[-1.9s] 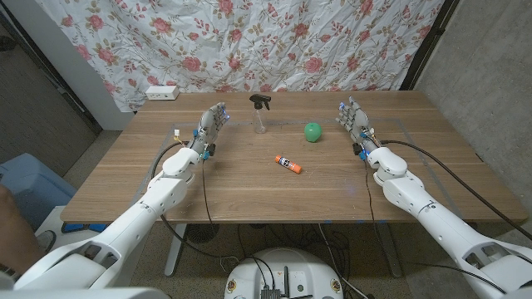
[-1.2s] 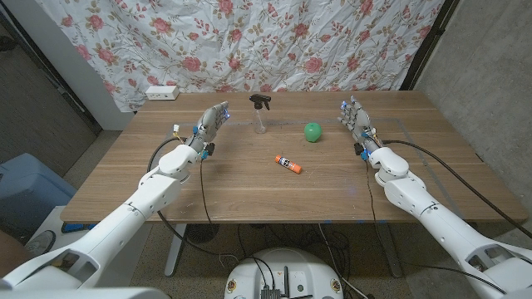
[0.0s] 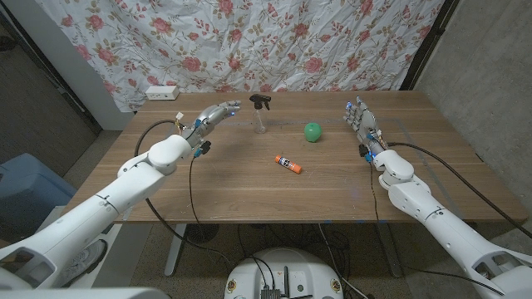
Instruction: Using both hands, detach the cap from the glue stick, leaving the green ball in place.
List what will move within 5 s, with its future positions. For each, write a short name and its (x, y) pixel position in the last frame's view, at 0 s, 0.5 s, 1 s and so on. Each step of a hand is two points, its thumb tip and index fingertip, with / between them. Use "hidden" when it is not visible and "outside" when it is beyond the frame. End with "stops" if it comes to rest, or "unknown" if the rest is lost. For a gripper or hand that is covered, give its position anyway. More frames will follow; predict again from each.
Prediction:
left robot hand: (239, 108)/(240, 102) (248, 113)/(249, 104) (256, 121)/(258, 109) (262, 127)/(267, 114) (269, 133)/(275, 119) (275, 139)/(283, 124) (281, 148)/(289, 131) (283, 154)/(293, 138) (284, 160)/(294, 143) (284, 167)/(294, 149) (284, 171)/(295, 154)
right robot hand: (358, 97)/(349, 104) (358, 99)/(349, 105) (357, 100)/(347, 106) (357, 102)/(348, 108) (358, 104)/(348, 110) (359, 105)/(349, 111) (359, 105)/(350, 111) (360, 106)/(351, 112) stops

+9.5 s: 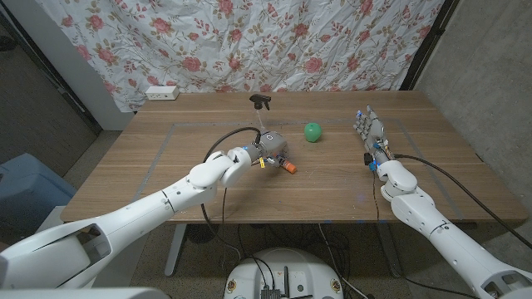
glue stick: (283, 162) (281, 160) (282, 157) (284, 154) (285, 151) (286, 145) (287, 142) (287, 138) (289, 135) stops
orange glue stick cap: (291, 168) (290, 165) (292, 162) (294, 159) (295, 154) (296, 147) (297, 142) (298, 137) (299, 133) (301, 130) (302, 129)
left robot hand: (279, 164)/(287, 157) (279, 163)/(285, 155) (280, 160)/(287, 152) (281, 158)/(287, 150) (283, 154)/(288, 147) (284, 149)/(288, 141) (285, 145)/(288, 137) (287, 140)/(288, 132) (289, 138)/(288, 129) stops
right robot hand: (368, 106)/(359, 111) (367, 105)/(358, 111) (363, 103)/(354, 110) (359, 102)/(349, 109) (351, 100)/(342, 107) (342, 101)/(337, 104) (337, 104)/(334, 102) (331, 108)/(332, 100) (327, 113)/(330, 101) (323, 120)/(327, 104) (320, 126)/(323, 107)

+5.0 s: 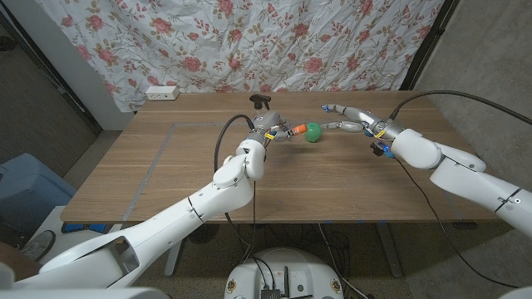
right robot hand: (320, 126)/(323, 107) (318, 130)/(317, 109) (315, 134)/(312, 110) (313, 134)/(308, 112) (312, 135)/(306, 113) (311, 135)/(306, 115) (311, 135)/(306, 116) (311, 134)/(306, 118) (310, 133)/(305, 120) stops

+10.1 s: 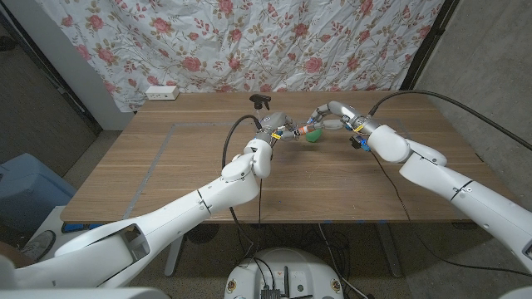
glue stick: (298, 132) (297, 132) (297, 132) (296, 133) (294, 133) (289, 136) (284, 140) (278, 143) (273, 149) (270, 151) (267, 154)
orange glue stick cap: (311, 128) (311, 127) (312, 126) (313, 125) (317, 124) (322, 122) (324, 126) (327, 129) (330, 131) (332, 133) (334, 135)
left robot hand: (298, 136)/(296, 127) (297, 136)/(295, 127) (297, 136)/(294, 127) (296, 136)/(294, 128) (293, 137)/(292, 128) (288, 140)/(288, 131) (283, 143)/(283, 135) (277, 147)/(278, 140) (271, 153)/(273, 145) (267, 155)/(270, 147) (264, 158)/(267, 149)
right robot hand: (313, 127)/(308, 122) (313, 126)/(309, 121) (314, 125)/(310, 120) (315, 125)/(312, 120) (318, 124)/(314, 120) (323, 123)/(319, 120) (326, 125)/(322, 122) (328, 127)/(325, 125) (330, 130)/(327, 128) (333, 132)/(329, 131) (335, 135)/(330, 134)

